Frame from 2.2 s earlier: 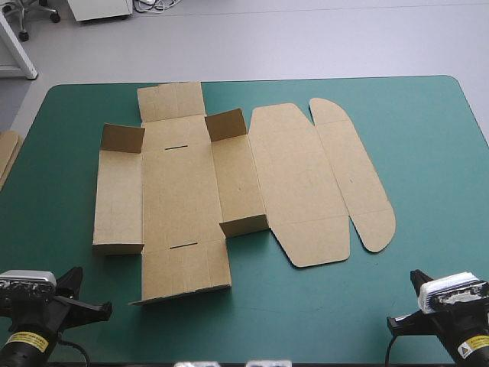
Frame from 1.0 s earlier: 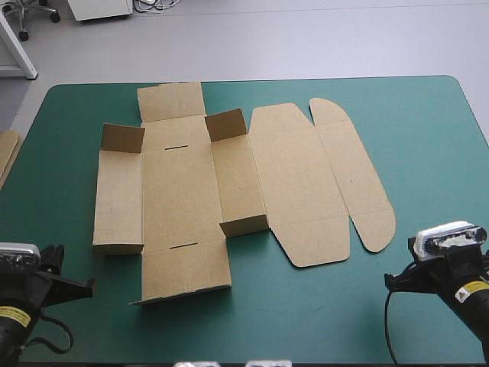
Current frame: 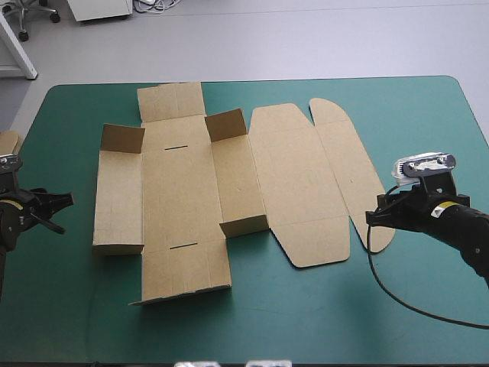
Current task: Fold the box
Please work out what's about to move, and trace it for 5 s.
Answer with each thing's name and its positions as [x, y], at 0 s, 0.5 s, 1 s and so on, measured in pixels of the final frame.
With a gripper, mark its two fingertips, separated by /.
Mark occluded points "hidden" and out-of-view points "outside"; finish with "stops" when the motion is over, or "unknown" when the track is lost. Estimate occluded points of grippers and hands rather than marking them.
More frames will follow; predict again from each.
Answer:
brown cardboard box: [235, 189] [235, 189] [235, 189] [235, 189] [235, 189] [236, 188] [238, 188] [252, 185] [262, 195] [271, 206] [279, 217]
left gripper: [40, 190]/[47, 195] [65, 208]/[72, 216] [86, 226]/[86, 237] [101, 229]/[96, 241] [111, 225]/[104, 236] [123, 222]/[119, 229] [123, 223]/[121, 227] [139, 211]/[137, 215] [148, 194]/[146, 198] [157, 178]/[154, 181] [167, 162]/[163, 165]
right gripper: [378, 200]/[381, 196] [366, 223]/[369, 217] [361, 234]/[365, 227] [361, 235]/[364, 229] [361, 235]/[364, 229] [361, 235]/[364, 229] [361, 235]/[364, 229] [361, 234]/[364, 228] [362, 225]/[365, 219] [363, 216]/[366, 211] [366, 208]/[367, 202]

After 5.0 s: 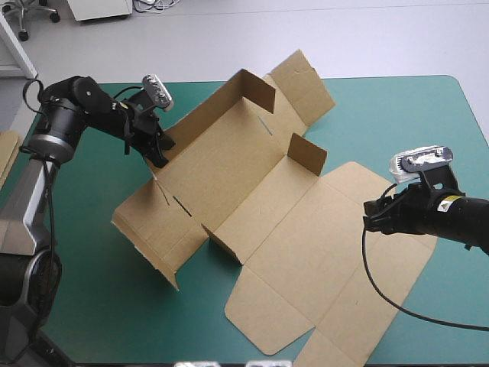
brown cardboard box: [280, 215] [276, 233] [267, 236] [285, 239] [308, 243] [308, 244] [306, 243] [303, 243] [303, 244] [302, 245] [297, 246]
left gripper: [165, 163]/[161, 166] [187, 154]/[184, 152] [194, 139]/[193, 136] [221, 148]/[220, 145] [239, 160]/[239, 157] [242, 161]/[241, 158] [244, 160]/[243, 156] [246, 158]/[245, 155] [248, 158]/[247, 155] [249, 156]/[248, 153] [250, 153]/[249, 150]
right gripper: [364, 208]/[366, 203] [376, 203]/[378, 198] [376, 202]/[378, 197] [388, 199]/[390, 193] [418, 170]/[421, 165] [435, 135]/[438, 130] [421, 122]/[424, 117] [408, 110]/[409, 104] [398, 114]/[399, 109] [393, 123]/[395, 117] [389, 143]/[390, 137]

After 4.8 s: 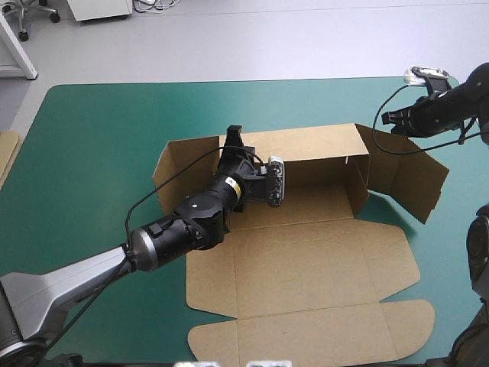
brown cardboard box: [300, 245] [294, 247] [291, 247] [291, 247] [290, 247] [290, 247] [290, 247] [291, 246] [293, 245] [296, 246] [297, 247]
left gripper: [250, 154]/[249, 150] [250, 153]/[249, 149] [250, 153]/[250, 150] [251, 154]/[250, 150] [251, 154]/[250, 150] [251, 154]/[250, 150] [251, 154]/[250, 150] [251, 154]/[250, 150] [252, 157]/[252, 150] [262, 172]/[262, 155] [264, 193]/[264, 172]
right gripper: [391, 133]/[393, 128] [386, 154]/[387, 149] [379, 173]/[380, 165] [369, 184]/[372, 177] [357, 192]/[370, 179] [352, 186]/[374, 170] [341, 182]/[368, 168] [345, 175]/[369, 165] [352, 168]/[368, 163] [351, 164]/[363, 160] [349, 162]/[360, 159]

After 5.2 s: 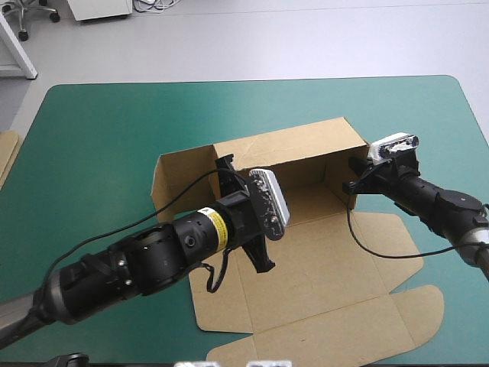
brown cardboard box: [296, 247] [298, 247] [299, 247] [301, 247] [305, 247] [308, 246] [310, 245] [307, 242] [307, 242] [307, 239] [304, 213]
left gripper: [261, 201]/[260, 181] [182, 179]/[184, 167] [104, 157]/[108, 153] [48, 141]/[53, 144] [56, 144]/[62, 147] [64, 147]/[70, 151] [71, 150]/[76, 153] stops
right gripper: [349, 161]/[360, 158] [351, 161]/[360, 158] [353, 161]/[361, 158] [353, 160]/[361, 157] [350, 155]/[357, 153] [346, 150]/[354, 148] [343, 145]/[353, 143] [342, 141]/[359, 139] [351, 159]/[366, 154] [342, 172]/[362, 164] [351, 148]/[365, 142]

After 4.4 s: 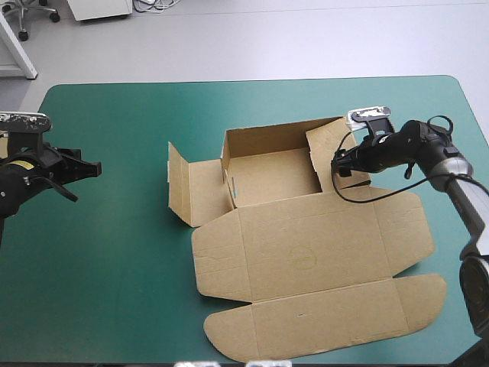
brown cardboard box: [307, 242] [305, 215] [302, 189] [300, 167] [299, 164] [295, 166] [301, 165] [311, 168] [315, 168] [313, 168] [305, 167]
left gripper: [75, 151]/[80, 154] [74, 149]/[79, 152] [73, 148]/[78, 151] [82, 147]/[87, 150] [120, 151]/[124, 154] [157, 147]/[158, 151] [192, 134]/[193, 139] [204, 110]/[205, 116] [219, 101]/[220, 108] [224, 98]/[225, 104] [233, 100]/[233, 107]
right gripper: [341, 175]/[361, 167] [350, 150]/[365, 145] [359, 126]/[368, 123] [368, 102]/[374, 100] [371, 92]/[377, 89] [370, 92]/[376, 90] [371, 91]/[378, 89] [373, 92]/[379, 89] [373, 92]/[379, 89] [373, 92]/[379, 90] [366, 94]/[372, 92]

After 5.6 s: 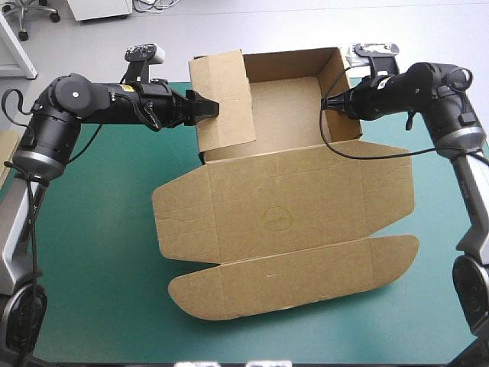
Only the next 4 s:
brown cardboard box: [282, 188] [272, 195] [263, 202] [257, 208] [258, 211] [257, 218] stops
left gripper: [218, 106]/[218, 112] [214, 117]/[207, 122] [211, 128]/[196, 132] [207, 138]/[190, 140] [202, 143]/[192, 143] [203, 151]/[197, 151] stops
right gripper: [338, 112]/[345, 111] [328, 121]/[334, 120] [318, 130]/[324, 129] [313, 138]/[319, 137] [315, 143]/[321, 142] [312, 152]/[318, 151] [310, 154]/[317, 153] [307, 150]/[321, 149] [304, 146]/[325, 144]

